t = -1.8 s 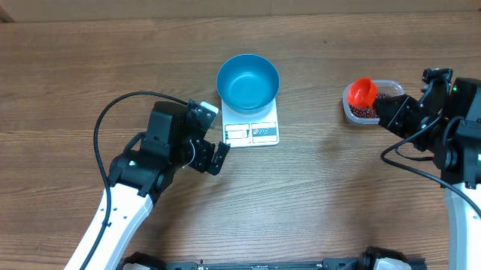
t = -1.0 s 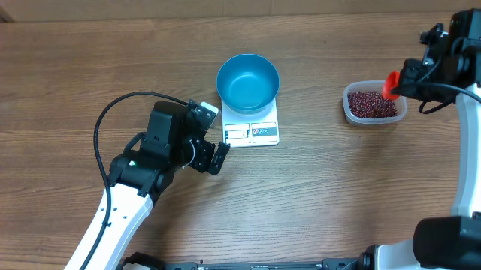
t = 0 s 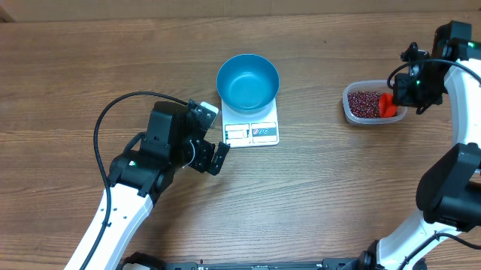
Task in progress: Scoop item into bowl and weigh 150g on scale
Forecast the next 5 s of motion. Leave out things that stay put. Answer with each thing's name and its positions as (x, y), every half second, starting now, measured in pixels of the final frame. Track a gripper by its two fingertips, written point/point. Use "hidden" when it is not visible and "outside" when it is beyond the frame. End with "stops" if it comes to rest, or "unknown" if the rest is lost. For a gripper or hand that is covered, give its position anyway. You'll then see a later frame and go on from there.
red measuring scoop: (389, 105) (383, 106) (378, 107) (375, 107) (376, 107) (379, 103) (381, 98) (379, 96) (375, 97) (359, 93) (334, 86)
robot's right gripper: (394, 102)/(394, 102) (376, 106)/(376, 106) (373, 107)/(373, 107) (380, 109)/(380, 109) (385, 110)/(385, 110) (393, 106)/(393, 106) (399, 103)/(399, 103) (397, 105)/(397, 105) (394, 106)/(394, 106) (381, 100)/(381, 100) (353, 94)/(353, 94)

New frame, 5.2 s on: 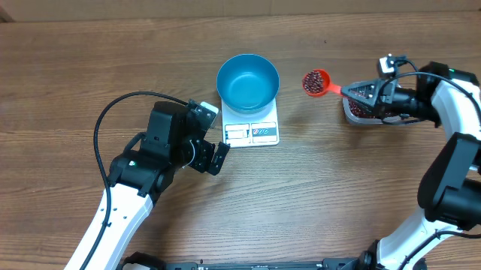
red measuring scoop: (320, 84) (290, 80) (257, 73) (257, 68) (259, 77) (257, 79) hidden hidden (301, 52) (350, 60) (394, 83)
robot's right gripper: (341, 91)/(341, 91) (314, 87)/(314, 87) (278, 76)/(278, 76) (272, 70)/(272, 70) (267, 80)/(267, 80) (263, 83)/(263, 83) (259, 77)/(259, 77) (257, 77)/(257, 77) (284, 64)/(284, 64) (371, 70)/(371, 70) (399, 92)/(399, 92)

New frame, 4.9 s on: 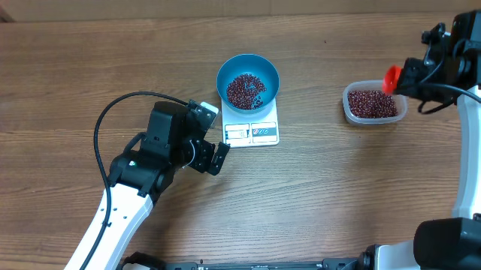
red measuring scoop: (394, 80) (395, 94) (393, 99) (393, 100) (394, 102) (394, 103) (392, 103) (387, 103) (377, 103) (370, 105) (371, 106)
robot's right gripper: (400, 87)/(400, 87) (402, 97)/(402, 97) (400, 101)/(400, 101) (400, 101)/(400, 101) (401, 102)/(401, 102) (402, 101)/(402, 101) (399, 102)/(399, 102) (390, 104)/(390, 104) (377, 106)/(377, 106) (369, 107)/(369, 107) (377, 109)/(377, 109)

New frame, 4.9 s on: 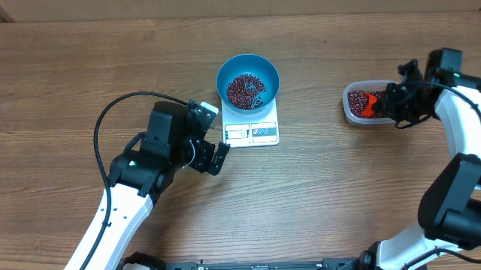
red measuring scoop: (371, 106) (371, 106) (374, 105) (377, 104) (376, 103) (375, 102) (375, 101) (374, 101) (376, 102) (379, 99) (359, 90)
robot's right gripper: (375, 108)/(375, 108) (374, 111)/(374, 111) (373, 111)/(373, 111) (386, 111)/(386, 111) (384, 109)/(384, 109) (386, 110)/(386, 110) (387, 109)/(387, 109) (386, 109)/(386, 109) (387, 110)/(387, 110) (391, 109)/(391, 109) (384, 102)/(384, 102)

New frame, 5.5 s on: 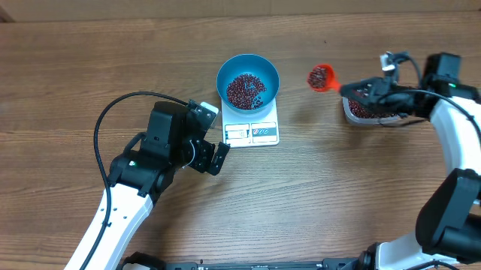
red measuring scoop: (325, 79) (278, 78) (260, 77) (259, 73) hidden (257, 67) (299, 54) (375, 60) (400, 84) (390, 97) (386, 100)
robot's right gripper: (338, 90)/(338, 90) (286, 87)/(286, 87) (267, 87)/(267, 87) (266, 85)/(266, 85) (265, 85)/(265, 85) (262, 87)/(262, 87) (296, 67)/(296, 67) (382, 74)/(382, 74) (401, 95)/(401, 95) (392, 105)/(392, 105) (389, 108)/(389, 108)

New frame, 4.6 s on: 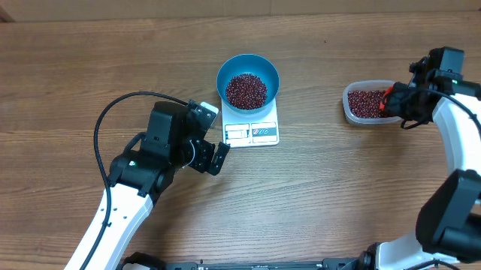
red measuring scoop: (389, 99) (386, 100) (384, 100) (379, 101) (374, 102) (372, 103) (370, 104) (367, 104) (367, 104) (371, 102) (374, 101)
robot's right gripper: (391, 107)/(391, 107) (388, 108)/(388, 108) (384, 108)/(384, 108) (379, 109)/(379, 109) (372, 110)/(372, 110) (371, 110)/(371, 110) (369, 110)/(369, 110) (365, 111)/(365, 111) (368, 113)/(368, 113) (369, 113)/(369, 113) (375, 110)/(375, 110)

